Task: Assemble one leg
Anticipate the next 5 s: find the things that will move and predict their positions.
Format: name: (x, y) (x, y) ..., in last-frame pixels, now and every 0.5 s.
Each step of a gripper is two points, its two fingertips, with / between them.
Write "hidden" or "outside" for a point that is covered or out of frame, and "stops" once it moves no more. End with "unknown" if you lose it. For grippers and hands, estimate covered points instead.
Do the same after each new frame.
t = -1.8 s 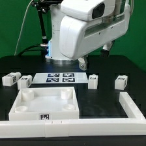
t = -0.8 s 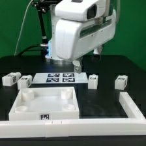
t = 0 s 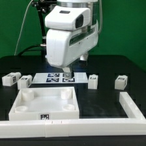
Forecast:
white square tabletop: (45, 104) (45, 104) (45, 104) (45, 104) (45, 104) (46, 104) (46, 104) (57, 105) (78, 106) (85, 107) (92, 107)
gripper: (70, 77)/(81, 68) (63, 86)/(66, 76) (61, 87)/(64, 77) (57, 92)/(55, 82) (53, 98)/(52, 87) (52, 93)/(52, 91) (52, 93)/(52, 92) (56, 93)/(56, 92) (80, 95)/(80, 94) (94, 96)/(93, 95) (95, 96)/(94, 95)

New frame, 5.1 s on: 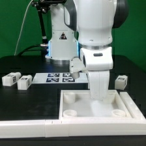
gripper: (95, 96)/(94, 95) (96, 94)/(95, 93) (96, 98)/(94, 90) (96, 101)/(94, 88) (94, 89)/(93, 78) (91, 85)/(93, 75) (86, 84)/(99, 76) (93, 81)/(113, 78) (102, 78)/(123, 78) (103, 77)/(123, 78) (106, 74)/(126, 76)

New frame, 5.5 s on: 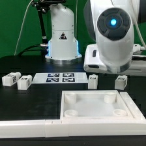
white table leg with tags: (121, 82) (121, 82) (121, 82) (121, 82) (120, 80) (117, 70) (116, 65) (117, 65) (116, 66) (114, 67) (119, 72)
gripper: (108, 75)/(128, 76) (110, 77)/(129, 79) (112, 80)/(132, 81) (116, 80)/(128, 81) (118, 81)/(126, 81) (112, 70)/(121, 70) (113, 65)/(122, 65) (113, 66)/(123, 66) (105, 62)/(115, 61) (108, 63)/(118, 62) (111, 77)/(122, 75)

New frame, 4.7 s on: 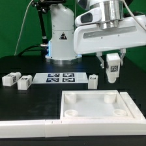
white table leg with tags: (113, 67) (122, 76) (123, 82) (121, 86) (119, 89) (121, 95) (122, 100) stops
gripper: (107, 68)/(117, 67) (118, 79)/(129, 77) (119, 79)/(130, 77) (114, 85)/(125, 83) (111, 88)/(122, 86) (113, 98)/(125, 96) (114, 101)/(126, 99) (107, 102)/(132, 98) (107, 102)/(133, 97) (108, 95)/(134, 91) (107, 94)/(134, 89)

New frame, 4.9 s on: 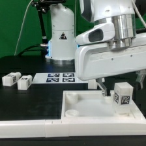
gripper: (109, 95)/(135, 90) (106, 94)/(133, 89) (105, 95)/(133, 89) (113, 93)/(126, 91) (114, 92)/(127, 92) (117, 91)/(127, 94) (114, 90)/(129, 95) (106, 94)/(135, 96) (106, 96)/(134, 94) (113, 96)/(126, 94) (114, 95)/(127, 95)

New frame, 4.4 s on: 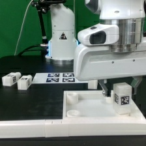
gripper: (109, 96)/(130, 94) (114, 95)/(127, 95) (119, 95)/(131, 98) (121, 94)/(130, 98) (114, 93)/(138, 99) (112, 95)/(142, 97) (110, 98)/(137, 95) (117, 97)/(129, 96) (117, 96)/(130, 98) (117, 95)/(127, 99) (111, 94)/(136, 100)

